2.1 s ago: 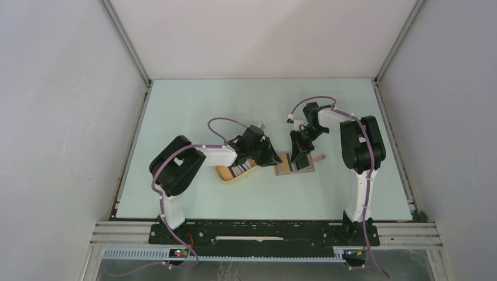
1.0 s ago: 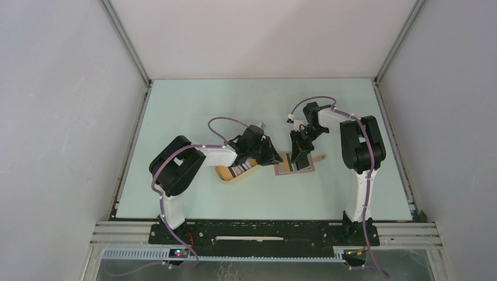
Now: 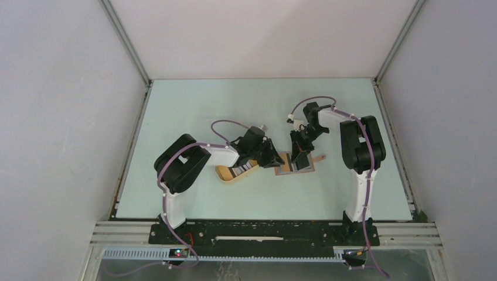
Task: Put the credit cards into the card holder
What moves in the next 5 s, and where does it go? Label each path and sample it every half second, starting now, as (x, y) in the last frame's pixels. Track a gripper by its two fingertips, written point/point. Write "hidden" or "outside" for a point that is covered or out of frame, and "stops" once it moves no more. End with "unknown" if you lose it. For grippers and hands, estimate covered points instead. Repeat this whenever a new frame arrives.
gold credit card: (289, 161) hidden hidden (304, 160) stops
robot's left gripper: (281, 164)/(284, 163) (284, 161)/(287, 160) (303, 156)/(307, 155) (302, 154)/(305, 153) (241, 111)/(259, 113) (212, 151)/(230, 145) (214, 161)/(227, 153) (208, 170)/(219, 164) (212, 174)/(221, 169) (217, 176)/(223, 173) (218, 176)/(223, 173)
robot's right gripper: (292, 162)/(292, 162) (296, 153)/(296, 153) (313, 139)/(313, 139) (320, 128)/(320, 128) (316, 108)/(323, 103) (266, 144)/(270, 137) (241, 158)/(244, 156) (235, 165)/(239, 164) (235, 166)/(239, 164) (234, 169)/(238, 167) (232, 170)/(235, 168)

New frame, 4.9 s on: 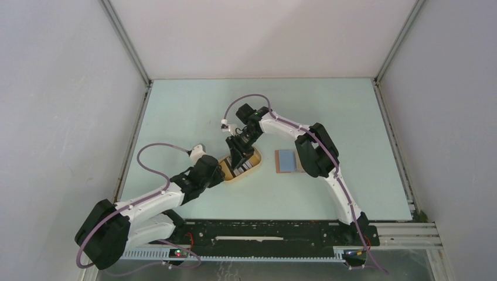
robot's right gripper: (232, 169)/(236, 168) (230, 171)/(233, 170) (229, 171)/(234, 171) (225, 169)/(230, 171) (223, 172)/(229, 173) (223, 174)/(230, 173) (224, 173)/(230, 173) (225, 172)/(231, 172) (227, 171)/(233, 170) (229, 169)/(234, 168) (230, 167)/(233, 166)

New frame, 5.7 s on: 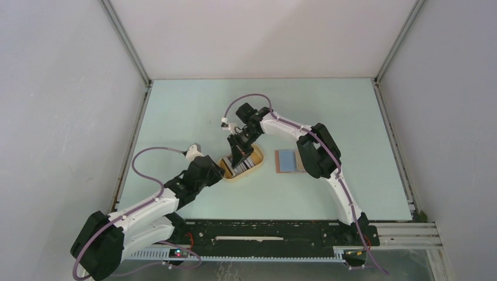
white credit card: (238, 165) (236, 161) (253, 155) (273, 148) (293, 141) (290, 143) (289, 146) (289, 153) stops
robot's left gripper: (219, 172)/(223, 170) (219, 171)/(223, 168) (215, 162)/(225, 156) (231, 154)/(241, 151) (272, 137)/(278, 137) (286, 144)/(288, 143) (287, 145)/(287, 145) (287, 152)/(287, 152) stops
robot's right gripper: (234, 167)/(234, 167) (239, 160)/(239, 160) (246, 154)/(246, 154) (278, 149)/(278, 149) (299, 144)/(299, 144) (296, 146)/(296, 146) (296, 149)/(297, 149) (315, 151)/(318, 151) (312, 157)/(318, 156) stops

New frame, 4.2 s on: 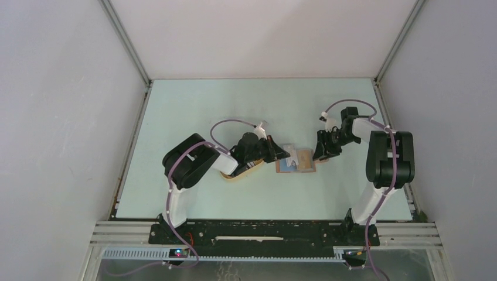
white credit card: (290, 154) (290, 154) (290, 155) (292, 156) (293, 157) (297, 158) stops

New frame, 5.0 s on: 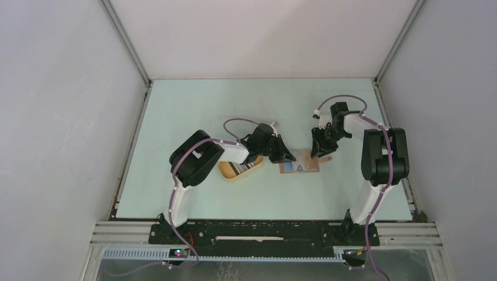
robot's right gripper: (312, 157)/(318, 156) (311, 157)/(318, 156) (311, 157)/(318, 156) (311, 149)/(312, 149) (292, 181)/(292, 181) (291, 167)/(291, 167) (293, 168)/(293, 168) (301, 166)/(301, 166) (304, 162)/(304, 162) (301, 164)/(301, 164) (297, 166)/(297, 166)

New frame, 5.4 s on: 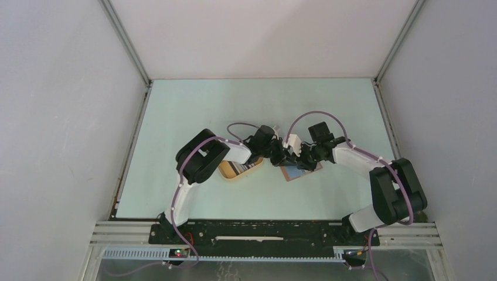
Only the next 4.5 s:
robot's left gripper: (296, 163)/(296, 163) (296, 163)/(296, 163) (296, 163)/(296, 163) (294, 161)/(296, 161) (288, 144)/(292, 144) (267, 154)/(272, 154) (262, 151)/(267, 151) (261, 151)/(266, 151) stops
robot's right gripper: (298, 168)/(298, 168) (298, 167)/(298, 167) (302, 162)/(302, 162) (312, 145)/(317, 141) (321, 140)/(327, 139) (319, 141)/(324, 141) (317, 144)/(317, 144) (314, 138)/(314, 138) (293, 170)/(294, 170) (294, 171)/(295, 166)

